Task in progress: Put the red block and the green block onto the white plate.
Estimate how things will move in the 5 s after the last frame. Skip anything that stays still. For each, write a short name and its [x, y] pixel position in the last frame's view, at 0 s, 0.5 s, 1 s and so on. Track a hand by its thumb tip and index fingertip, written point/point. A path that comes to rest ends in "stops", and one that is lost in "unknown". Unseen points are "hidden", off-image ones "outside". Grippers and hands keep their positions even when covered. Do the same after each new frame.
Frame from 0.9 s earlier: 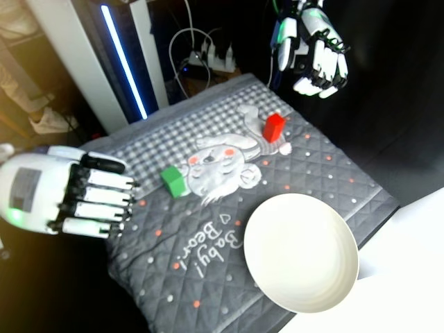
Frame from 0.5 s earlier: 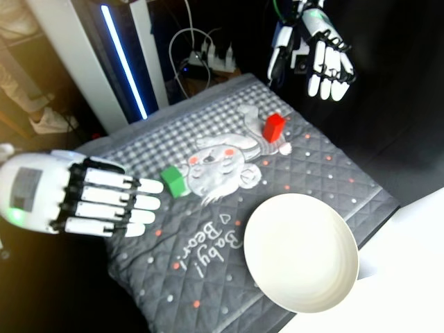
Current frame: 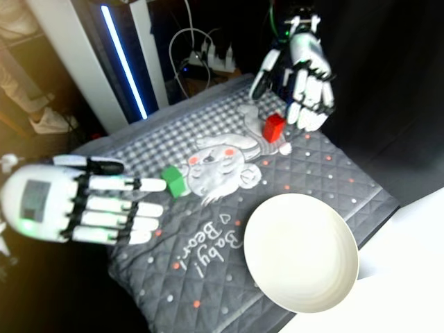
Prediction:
red block: [273, 128] [273, 128] [273, 128] [273, 127] [271, 127] [268, 126] [271, 132] [279, 150] [310, 202] [318, 216] [316, 228]
green block: [173, 181] hidden hidden hidden hidden hidden hidden hidden hidden [314, 243] [301, 236]
left robot hand: [123, 167]/[166, 185] [156, 150]/[207, 142] [173, 161]/[220, 153] [173, 171]/[215, 170] [172, 174]/[206, 175] [171, 177]/[196, 180] [172, 181]/[196, 186] [206, 183]/[229, 181] [284, 239]/[307, 241] [290, 229]/[324, 244] [246, 192]/[298, 209]
right robot hand: [253, 99]/[291, 123] [254, 102]/[299, 126] [258, 111]/[289, 141] [256, 117]/[279, 149] [257, 122]/[271, 146] [257, 127]/[263, 142] [259, 133]/[262, 145] [265, 148]/[268, 161] [294, 203]/[305, 219] [299, 212]/[333, 237] [283, 170]/[315, 198]

